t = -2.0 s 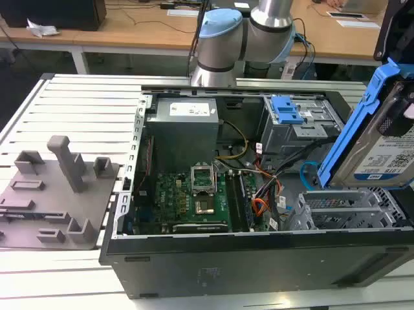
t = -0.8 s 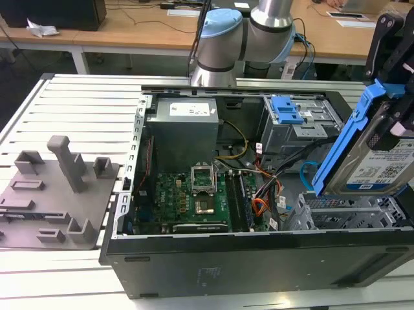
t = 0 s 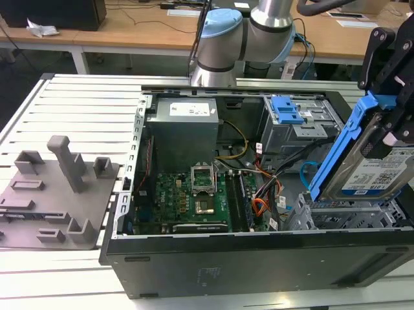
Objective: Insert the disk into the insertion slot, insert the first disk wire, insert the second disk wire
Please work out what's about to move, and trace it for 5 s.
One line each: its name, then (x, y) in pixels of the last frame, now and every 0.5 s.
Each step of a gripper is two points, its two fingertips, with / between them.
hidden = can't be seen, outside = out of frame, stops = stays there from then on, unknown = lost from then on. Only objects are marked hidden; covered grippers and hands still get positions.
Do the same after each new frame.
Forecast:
hard disk in blue caddy: (375, 150) (371, 154) (368, 153) (368, 157) (367, 160) (365, 165) (361, 171) (356, 177) (351, 185) (344, 196) (338, 207)
gripper: (361, 134)/(373, 151) (358, 139)/(369, 156) (355, 137)/(365, 154) (356, 139)/(367, 155) (353, 143)/(363, 159) (350, 146)/(361, 162) (347, 151)/(357, 167) (343, 158)/(352, 174) (339, 163)/(348, 179) stops

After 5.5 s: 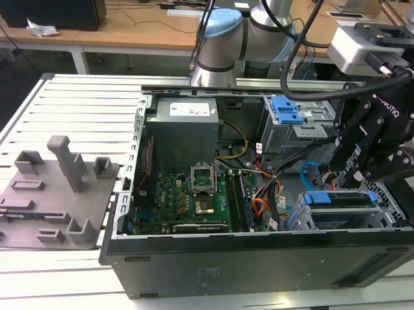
gripper: (337, 162)/(349, 182) (338, 165)/(347, 180) (342, 172)/(342, 172) (343, 172)/(343, 173) (356, 171)/(356, 171) (353, 175)/(353, 175) (350, 180)/(350, 180) (348, 183)/(348, 183) stops

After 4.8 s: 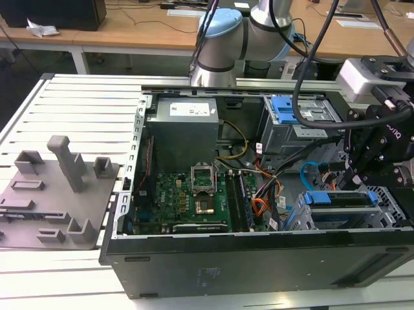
gripper: (347, 183)/(348, 184) (344, 178)/(351, 189) (345, 176)/(353, 191) (355, 172)/(364, 186) (350, 164)/(359, 178) (345, 155)/(353, 168) (340, 147)/(347, 159) (337, 142)/(344, 153) (336, 142)/(343, 154) (335, 148)/(342, 159) (333, 152)/(341, 163)

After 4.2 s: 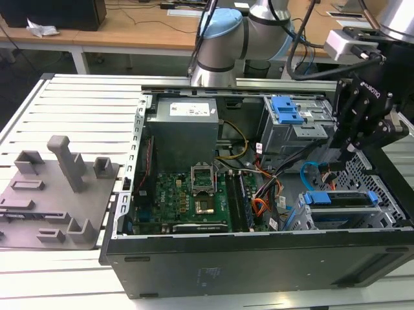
gripper: (336, 146)/(344, 157) (334, 150)/(342, 161) (333, 153)/(341, 165) (333, 157)/(340, 168) (333, 158)/(340, 169) (336, 162)/(338, 165) (336, 163)/(338, 166) (340, 170)/(342, 173) (344, 178)/(347, 181) stops

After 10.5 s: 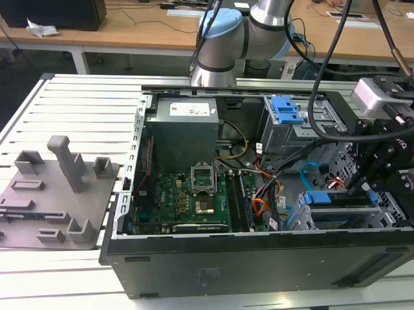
gripper: (354, 186)/(357, 190) (354, 188)/(356, 192) (354, 188)/(356, 192) (353, 186)/(357, 194) (359, 178)/(364, 186) (364, 171)/(370, 179) (365, 171)/(370, 179) (367, 174)/(368, 175) (368, 174)/(368, 174) (368, 174)/(368, 174) (363, 174)/(363, 174)

